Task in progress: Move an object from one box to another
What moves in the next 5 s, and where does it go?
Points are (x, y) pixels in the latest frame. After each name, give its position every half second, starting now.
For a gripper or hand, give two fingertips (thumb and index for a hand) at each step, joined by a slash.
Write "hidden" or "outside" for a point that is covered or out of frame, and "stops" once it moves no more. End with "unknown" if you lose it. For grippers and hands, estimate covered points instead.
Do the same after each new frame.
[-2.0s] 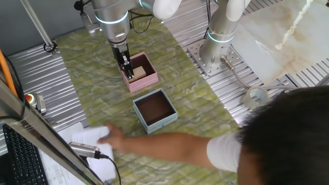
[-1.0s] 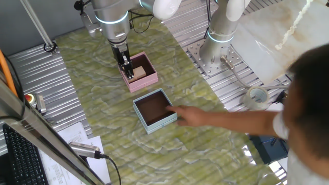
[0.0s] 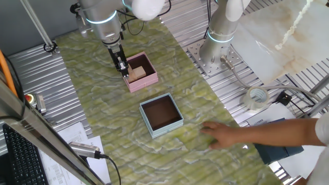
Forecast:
small wooden cube: (126, 76) (127, 73) (130, 69) (131, 72) (131, 69) (132, 70) (132, 70) (133, 71) stops
human hand: (209, 147)/(200, 131) (217, 163)/(200, 132) (217, 163)/(200, 132) (217, 163)/(200, 132) (217, 163)/(200, 132) (216, 163)/(202, 132) (216, 163)/(202, 132) (212, 154)/(202, 132) (190, 138)/(188, 118) (176, 130)/(180, 110) (174, 129)/(181, 111)
gripper: (127, 78)/(122, 67) (128, 71)/(128, 71) (129, 68)/(129, 67) (130, 71)/(129, 67) (130, 67)/(129, 64) (130, 68)/(129, 65) (131, 69)/(128, 63) (131, 70)/(128, 64) (132, 71)/(128, 65) stops

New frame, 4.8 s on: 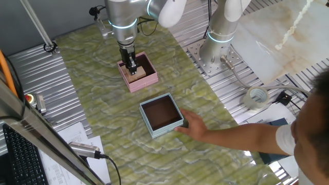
light blue box: (161, 115) (161, 115) (161, 115) (167, 125) (173, 133) (178, 140) (178, 140) (174, 134) (169, 125) (165, 115) (163, 111)
small wooden cube: (133, 73) (132, 73) (131, 68) (131, 71) (133, 78) (136, 84) (137, 89) (135, 90) (129, 89) (127, 91) (132, 97)
human hand: (174, 129)/(180, 110) (173, 129)/(181, 112) (179, 126)/(179, 118) (186, 137)/(185, 128) (192, 144)/(192, 136) (197, 149)/(197, 143) (197, 149)/(197, 142) (193, 143)/(193, 136) (188, 134)/(187, 127) (183, 124)/(182, 118) (180, 120)/(180, 114)
gripper: (131, 72)/(128, 66) (130, 72)/(128, 68) (129, 67)/(127, 64) (130, 71)/(128, 67) (132, 77)/(130, 73) (135, 83)/(134, 79) (137, 87)/(136, 83) (135, 91)/(134, 86) (130, 91)/(128, 86) (124, 89)/(123, 84) (133, 97)/(131, 92)

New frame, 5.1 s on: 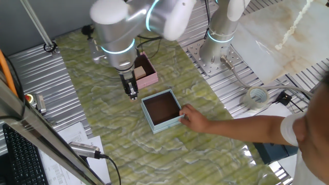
light blue box: (162, 111) (161, 109) (162, 111) (163, 113) (165, 116) (162, 109) (157, 104) (157, 105) (164, 115) (171, 126) (171, 126)
small wooden cube: (134, 98) (134, 97) (140, 100) (147, 104) (156, 105) (157, 108) (159, 104) (161, 105) (166, 115) (173, 126) (173, 126)
human hand: (180, 120)/(180, 113) (179, 118)/(178, 111) (180, 120)/(180, 113) (182, 122)/(181, 116) (184, 124)/(183, 117) (180, 117)/(180, 111) (175, 112)/(174, 105) (175, 113)/(174, 107) (187, 125)/(184, 114) (202, 140)/(196, 122) (213, 150)/(208, 138)
gripper: (133, 97)/(131, 92) (133, 96)/(131, 91) (134, 96)/(132, 91) (147, 105)/(145, 100) (157, 103)/(155, 98) (158, 105)/(157, 101) (158, 107)/(155, 99) (153, 105)/(149, 96) (146, 100)/(146, 100) stops

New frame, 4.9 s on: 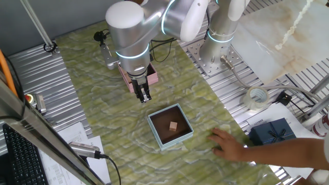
gripper: (144, 101)/(144, 101) (144, 101)/(144, 101) (143, 99)/(143, 99) (140, 96)/(140, 96) (137, 95)/(137, 95) (136, 86)/(135, 86) (137, 79)/(137, 79) (139, 74)/(137, 72) (139, 72)/(138, 71) (140, 71)/(138, 68) (140, 69)/(138, 66)

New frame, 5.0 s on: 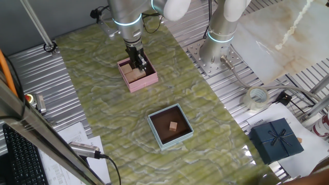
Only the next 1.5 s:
human hand: outside outside (248, 184)/(245, 180) (239, 184)/(236, 181)
gripper: (140, 69)/(138, 66) (141, 71)/(136, 65) (138, 69)/(133, 64) (134, 67)/(133, 66)

